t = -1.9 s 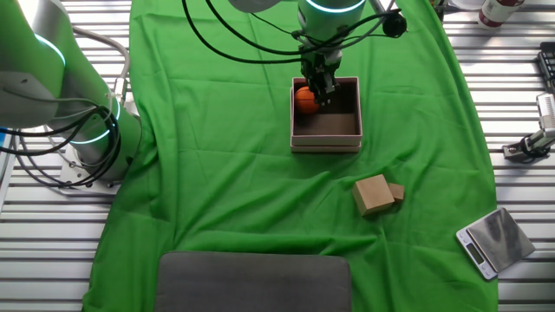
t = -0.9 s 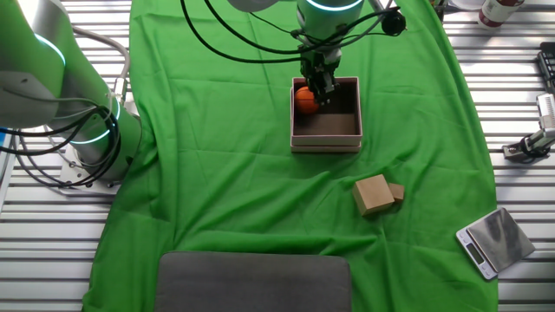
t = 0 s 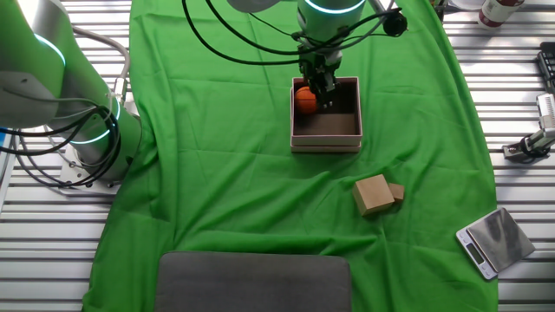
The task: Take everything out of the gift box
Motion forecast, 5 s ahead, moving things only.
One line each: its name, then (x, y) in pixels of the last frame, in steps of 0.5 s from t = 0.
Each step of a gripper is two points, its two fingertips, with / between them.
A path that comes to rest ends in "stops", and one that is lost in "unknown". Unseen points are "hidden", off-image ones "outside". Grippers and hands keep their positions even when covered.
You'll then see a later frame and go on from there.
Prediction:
gripper: (310, 84)/(318, 100) (309, 82)/(320, 104) (308, 85)/(319, 107) (309, 89)/(319, 109) (314, 94)/(322, 109) (319, 100)/(327, 115) (325, 103)/(333, 117) (316, 91)/(327, 113) (309, 90)/(320, 113) (307, 88)/(317, 111) (306, 87)/(316, 111)

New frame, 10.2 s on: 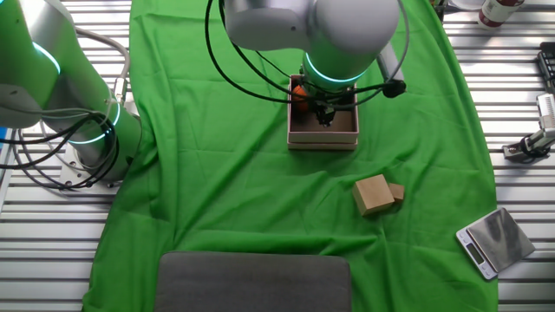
small orange basketball: (304, 98) (304, 98) (304, 102) (305, 107) (308, 111) (307, 111) (305, 102) (304, 101) (304, 102) (308, 106) (312, 112)
gripper: (308, 85)/(320, 116) (308, 85)/(320, 117) (309, 89)/(323, 119) (309, 92)/(327, 120) (313, 98)/(332, 121) (319, 99)/(334, 120) (310, 88)/(328, 118) (306, 86)/(323, 116) (306, 89)/(323, 118) (312, 100)/(329, 121) (334, 105)/(355, 123)

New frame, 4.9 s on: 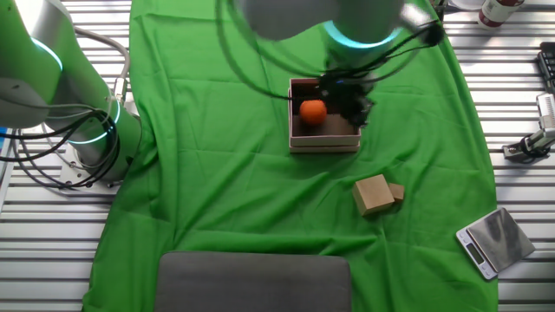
small orange basketball: (313, 112) (310, 112) (307, 112) (305, 113) (305, 113) (306, 113) (306, 112) (309, 108) (324, 108) (344, 113) (361, 116)
gripper: (332, 105)/(352, 123) (322, 99)/(345, 122) (302, 94)/(322, 122) (300, 93)/(318, 121) (299, 100)/(317, 128) (300, 100)/(316, 126) (303, 104)/(314, 121) (309, 99)/(319, 116) (322, 91)/(333, 110) (345, 93)/(358, 112) (361, 113)/(377, 131)

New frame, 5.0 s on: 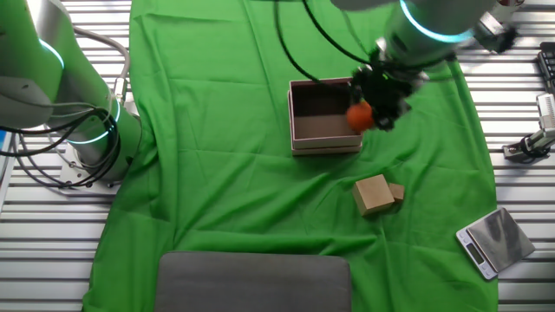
small orange basketball: (361, 116) (366, 127) (371, 137) (372, 142) (372, 146) (384, 194) (389, 233) (388, 236) (394, 234) (392, 231) (398, 228)
gripper: (360, 111)/(376, 129) (366, 131)/(384, 148) (366, 133)/(383, 149) (368, 131)/(383, 150) (370, 143)/(384, 163) (381, 190)/(397, 210) (381, 221)/(401, 238) (381, 225)/(400, 242) (381, 220)/(406, 241) (381, 203)/(411, 232) (387, 172)/(408, 196)

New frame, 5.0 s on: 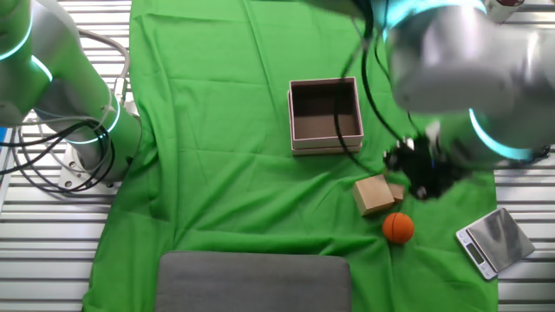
gripper: (387, 172)/(408, 196) (386, 145)/(395, 158) (378, 153)/(378, 153) (381, 153)/(381, 153) (380, 152)/(380, 152) (379, 152)/(379, 152) (384, 165)/(384, 165) (403, 187)/(403, 187) (408, 182)/(408, 182) (413, 176)/(413, 176) (423, 180)/(423, 180)

